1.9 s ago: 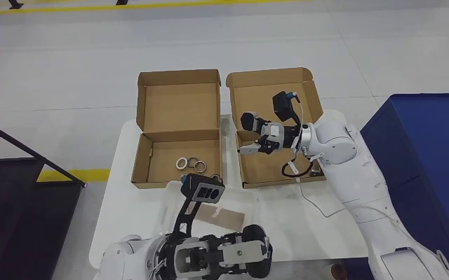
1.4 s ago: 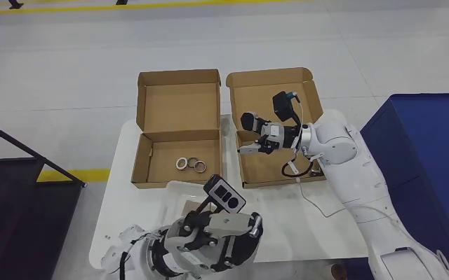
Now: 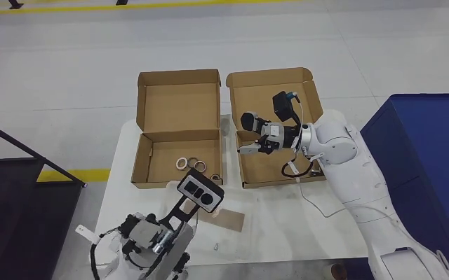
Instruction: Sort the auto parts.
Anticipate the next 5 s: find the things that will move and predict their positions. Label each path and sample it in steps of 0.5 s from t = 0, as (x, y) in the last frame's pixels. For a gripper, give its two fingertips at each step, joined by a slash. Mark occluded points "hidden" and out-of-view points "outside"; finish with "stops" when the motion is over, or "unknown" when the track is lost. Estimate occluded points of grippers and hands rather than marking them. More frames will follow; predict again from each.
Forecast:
silver metal bolt: (163, 242) (233, 198) (246, 181) hidden hidden hidden (254, 175) (256, 178) hidden hidden (266, 177)
left gripper: (156, 231)/(170, 245) (233, 202)/(230, 194) (248, 188)/(240, 177) (265, 156)/(258, 149) (275, 138)/(269, 135) (281, 147)/(262, 140) (270, 157)/(250, 148) (250, 163)/(244, 157) (229, 152)/(210, 143) (199, 143)/(164, 126) (196, 145)/(151, 124)
right gripper: (238, 150)/(243, 118) (271, 124)/(286, 100) (280, 118)/(297, 95) (280, 118)/(297, 95) (286, 112)/(305, 91) (300, 98)/(321, 83) (300, 98)/(321, 83) (300, 98)/(321, 83) (273, 128)/(282, 98) (234, 174)/(224, 122) (222, 195)/(203, 142)

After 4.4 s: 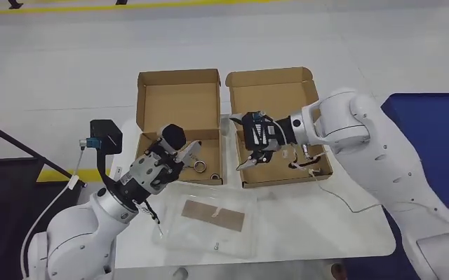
left gripper: (200, 142)/(167, 127) (196, 146)/(152, 125) (192, 142)/(148, 122) (127, 108)/(112, 104) (140, 119)/(124, 112) (140, 119)/(124, 112) (140, 119)/(124, 112) (140, 119)/(124, 112) (140, 119)/(124, 112) (145, 121)/(115, 108) (149, 119)/(108, 103)
right gripper: (236, 169)/(229, 118) (222, 195)/(203, 142) (221, 194)/(203, 139) (216, 211)/(199, 164) (210, 213)/(193, 167) (211, 227)/(186, 187) (212, 242)/(180, 207) (215, 244)/(183, 213) (217, 240)/(197, 216) (216, 237)/(206, 203) (227, 240)/(223, 197)

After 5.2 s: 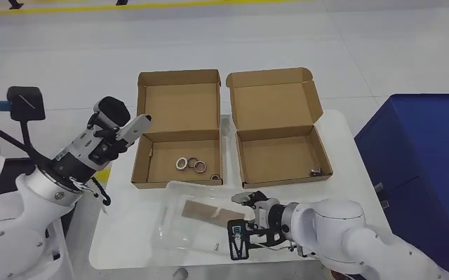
clear plastic tray with brown tape: (207, 220) (207, 220) (207, 220) (207, 220) (207, 220) (207, 220) (207, 220) (207, 220) (207, 220) (204, 222) (200, 237)
left gripper: (149, 117)/(107, 100) (149, 117)/(107, 100) (184, 139)/(133, 110) (210, 168)/(159, 139) (222, 187)/(176, 162) (230, 203)/(188, 181) (234, 220)/(193, 199) (241, 245)/(202, 224) (243, 246)/(209, 230) (239, 248)/(217, 237) (241, 244)/(226, 238)
right gripper: (235, 241)/(232, 199) (293, 176)/(315, 132) (324, 172)/(354, 132) stops

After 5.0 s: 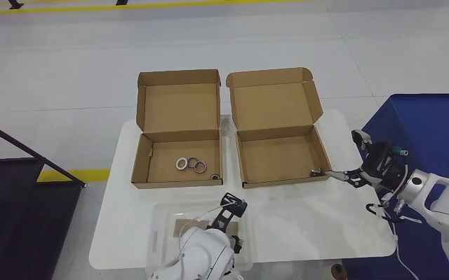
silver metal bolt: hidden hidden (218, 260) (221, 260) (220, 260) (217, 260) (215, 260) (216, 263) (217, 266) (227, 272) (234, 275)
clear plastic tray with brown tape: (200, 237) (200, 237) (200, 237) (200, 237) (200, 237) (200, 237) (200, 237) (199, 243) (198, 248) (208, 247) (209, 246)
left gripper: (241, 244)/(226, 238) (243, 233)/(229, 228) (224, 216)/(210, 208) (206, 211)/(182, 197) (186, 215)/(147, 203) (172, 223)/(137, 213) (173, 226)/(138, 217) (167, 234)/(147, 227) (161, 241)/(155, 237) (168, 241)/(163, 236) (169, 242)/(163, 237)

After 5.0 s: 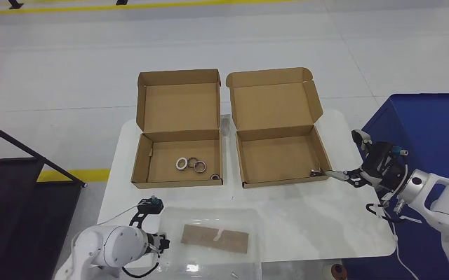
silver metal bolt: (234, 275) (234, 272) (234, 268) (232, 263) (226, 257) (234, 251) stops
clear plastic tray with brown tape: (209, 246) (209, 244) (210, 242) (210, 238) (210, 233) (217, 227) (222, 225) stops
left gripper: (169, 242)/(163, 237) (168, 241)/(163, 235) (167, 239)/(163, 233) (168, 237)/(163, 230) (171, 233)/(165, 227) (178, 227)/(172, 221) (187, 223)/(161, 216) (163, 237)/(136, 224) (139, 255)/(122, 234) stops
right gripper: (324, 172)/(354, 132) (324, 172)/(354, 132) (324, 172)/(354, 132) (324, 172)/(354, 132) (324, 172)/(354, 132) (324, 172)/(354, 132) (324, 172)/(354, 132) (324, 172)/(354, 132) (317, 189)/(334, 137) (272, 171)/(278, 117) (263, 187)/(263, 138)

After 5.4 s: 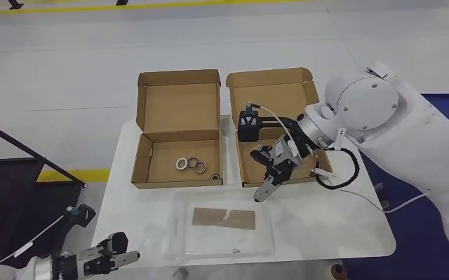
right gripper: (256, 200)/(252, 154) (247, 230)/(245, 197) (241, 237)/(241, 213) (238, 239)/(238, 221) (237, 244)/(237, 228) (238, 248)/(238, 233) (239, 252)/(239, 239) (239, 253)/(239, 241) (239, 253)/(239, 243) (238, 253)/(238, 246) (238, 251)/(238, 246)

